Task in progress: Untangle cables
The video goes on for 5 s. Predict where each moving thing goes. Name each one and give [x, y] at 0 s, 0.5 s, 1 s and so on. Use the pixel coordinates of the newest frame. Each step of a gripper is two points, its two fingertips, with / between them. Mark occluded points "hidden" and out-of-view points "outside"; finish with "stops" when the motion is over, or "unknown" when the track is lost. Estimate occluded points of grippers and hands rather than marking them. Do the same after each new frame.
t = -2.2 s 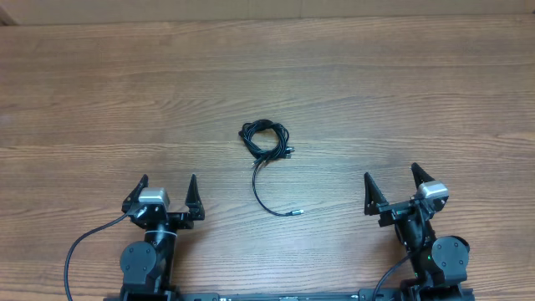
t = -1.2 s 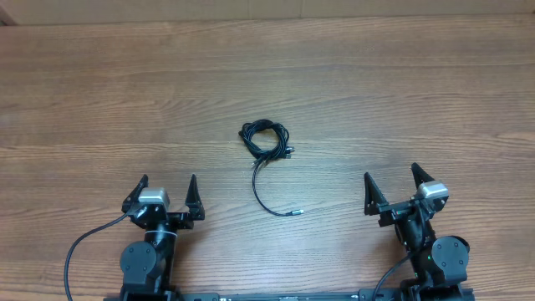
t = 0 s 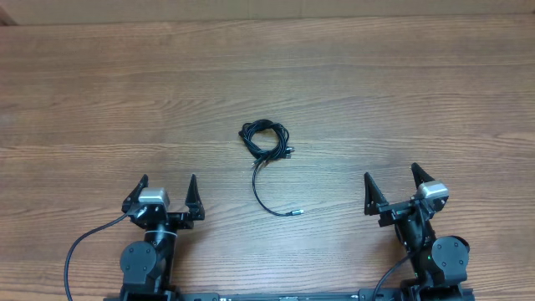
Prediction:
robot's right gripper: [369, 174]/[410, 165] [369, 174]/[410, 165] [369, 174]/[410, 165] [365, 178]/[403, 171] [369, 169]/[409, 163] [346, 160]/[381, 165] [337, 167]/[370, 176] stops

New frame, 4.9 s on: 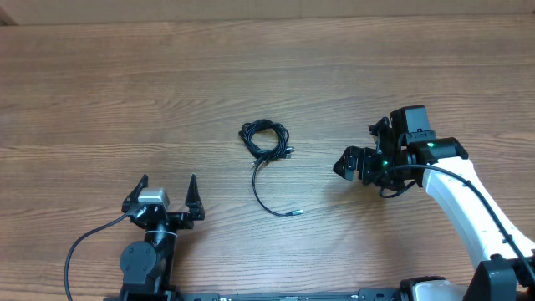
robot's left gripper: [148, 177]/[192, 176] [148, 177]/[192, 176] [148, 177]/[192, 176] [148, 177]/[192, 176] [148, 177]/[192, 176] [148, 177]/[192, 176] [148, 177]/[192, 176] [148, 177]/[192, 176] [149, 177]/[192, 176] [145, 176]/[193, 180] [151, 158]/[201, 164]

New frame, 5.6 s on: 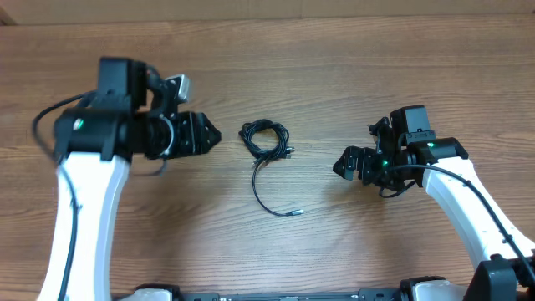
robot's left gripper: [200, 140]/[218, 136] [227, 147]/[228, 147] [211, 150]/[247, 139] [211, 150]/[247, 140] [211, 150]/[247, 139] [211, 150]/[247, 140] [211, 150]/[247, 139] [211, 150]/[247, 139] [213, 141]/[248, 127] [208, 126]/[243, 114] [224, 126]/[236, 122]

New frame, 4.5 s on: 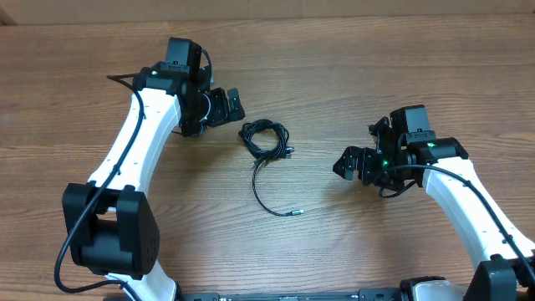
coiled black cable bundle: [266, 149] [266, 149] [266, 149] [268, 150] [259, 156] [248, 155] [241, 149] [243, 146] [246, 148] [249, 149] [253, 150]
robot's left gripper: [208, 126]/[243, 114] [224, 126]/[236, 122] [241, 142]/[251, 140] [242, 140]/[253, 137] [246, 143]/[247, 143] [232, 129]/[232, 129] [234, 128]/[234, 128] [236, 129]/[237, 129] [239, 133]/[239, 133] [240, 135]/[240, 135] [243, 135]/[244, 135]
robot's right gripper: [336, 168]/[369, 178] [336, 168]/[369, 178] [336, 168]/[369, 178] [336, 168]/[369, 178] [334, 164]/[367, 173] [320, 142]/[344, 160] [287, 151]/[297, 156] [267, 153]/[276, 155] [266, 135]/[273, 137] [271, 138]/[275, 140] [277, 141]/[282, 143]

